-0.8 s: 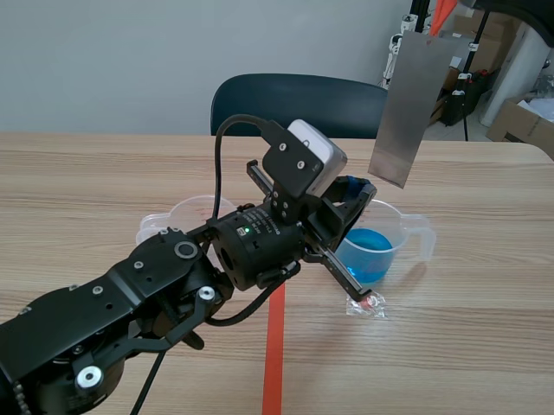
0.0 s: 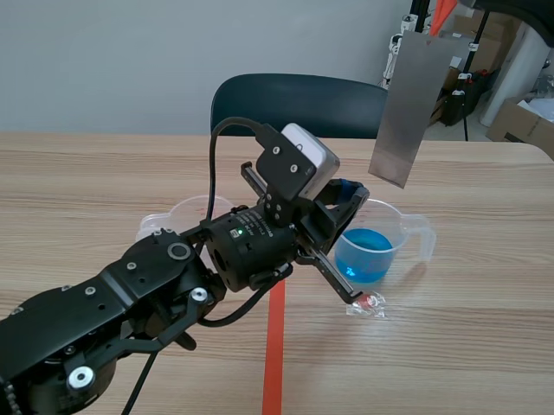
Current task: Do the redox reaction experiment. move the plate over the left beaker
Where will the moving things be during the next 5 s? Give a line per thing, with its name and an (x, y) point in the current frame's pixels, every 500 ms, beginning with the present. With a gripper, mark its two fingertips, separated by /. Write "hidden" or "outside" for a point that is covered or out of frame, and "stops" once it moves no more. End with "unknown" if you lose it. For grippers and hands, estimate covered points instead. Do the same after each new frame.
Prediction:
grey metal plate with orange tab: (409, 108) (409, 108) (408, 110) (393, 117) (359, 131) (320, 121) (275, 107) (234, 106) (194, 109) (185, 129) (179, 141)
robot's left gripper: (361, 194)/(361, 194) (314, 206)/(347, 242) (167, 253)/(206, 301) (47, 296)/(87, 346) (4, 321)/(46, 355) outside/(37, 386) outside/(16, 407) outside/(16, 394) outside/(6, 396) outside/(8, 397) outside/(15, 402)
robot's right gripper: outside outside outside outside (385, 27)/(386, 27) outside outside outside outside (171, 18)/(173, 19) (153, 30)/(155, 30)

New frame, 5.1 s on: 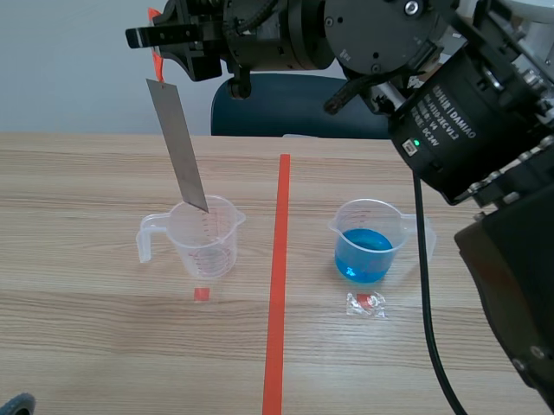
grey metal plate with orange tab: (178, 144) (178, 139) (177, 134) (177, 131) (177, 131) (179, 133) (179, 133) (179, 133) (179, 133) stops
robot's left gripper: outside/(15, 402) outside/(15, 402) outside/(32, 408) outside/(34, 408) outside/(29, 406) stops
robot's right gripper: (153, 32)/(155, 32) (151, 12)/(153, 13) (152, 15)/(154, 15) (152, 15)/(154, 15) (152, 15)/(154, 15) (153, 18)/(155, 18) (153, 18)/(155, 18) (153, 18)/(155, 18) (153, 18)/(155, 18) (153, 18)/(155, 18) (151, 12)/(153, 12)

